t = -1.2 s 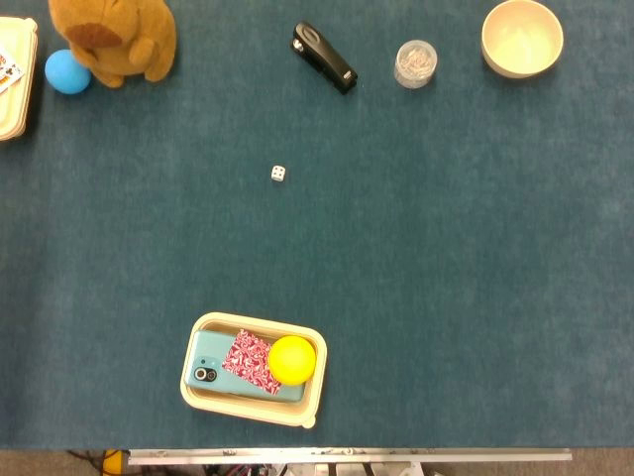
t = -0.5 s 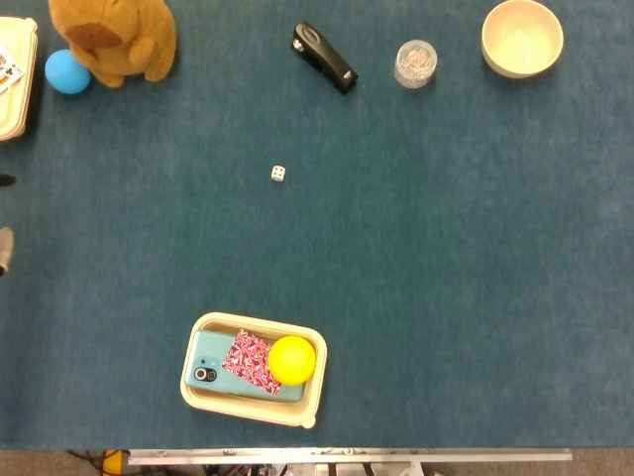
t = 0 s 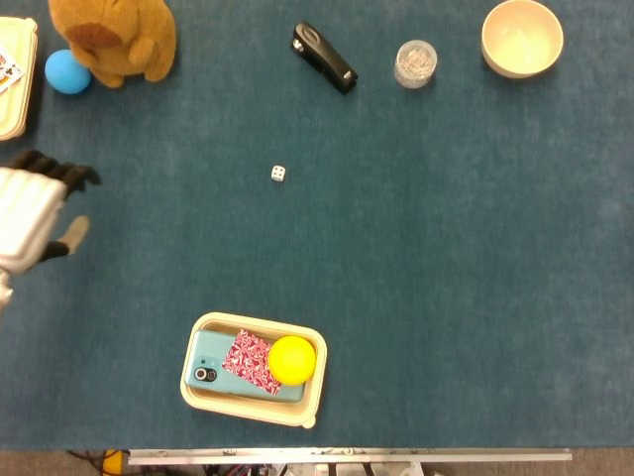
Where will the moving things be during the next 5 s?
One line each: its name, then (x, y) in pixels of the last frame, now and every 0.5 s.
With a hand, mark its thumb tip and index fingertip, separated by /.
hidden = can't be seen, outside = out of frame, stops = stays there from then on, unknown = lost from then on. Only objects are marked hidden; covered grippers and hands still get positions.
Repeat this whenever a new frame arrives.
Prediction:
white die: (278, 174) (278, 174) (278, 174) (278, 174) (278, 174) (278, 174) (284, 175) (293, 176) (300, 176) stops
robot hand: (84, 218)/(99, 181) (130, 215)/(156, 173) (166, 206)/(194, 170) (202, 198)/(230, 170) (226, 195)/(255, 170) (235, 193)/(262, 170) (245, 194)/(272, 172) (257, 195)/(284, 174) (265, 194)/(293, 172) (268, 187)/(297, 164) (272, 184)/(298, 160)

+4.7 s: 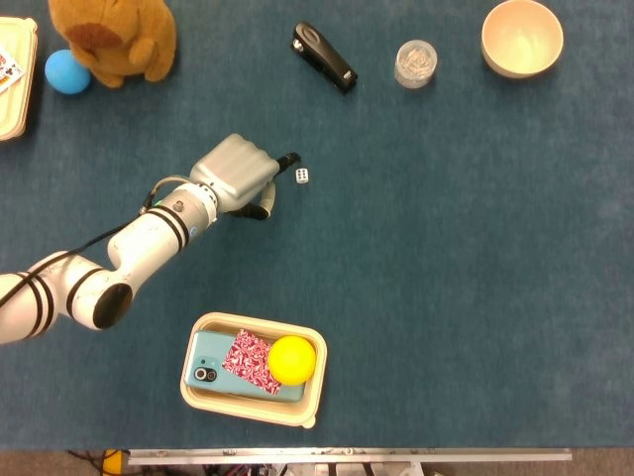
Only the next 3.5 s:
white die: (302, 176) (302, 176) (305, 180) (311, 191) (314, 197) stops
robot hand: (270, 182)/(298, 159) (272, 184)/(298, 162) (277, 189)/(301, 169) (282, 199)/(307, 181) (287, 205)/(314, 187) (292, 206)/(321, 187) (276, 189)/(303, 167) (169, 146)/(184, 95)

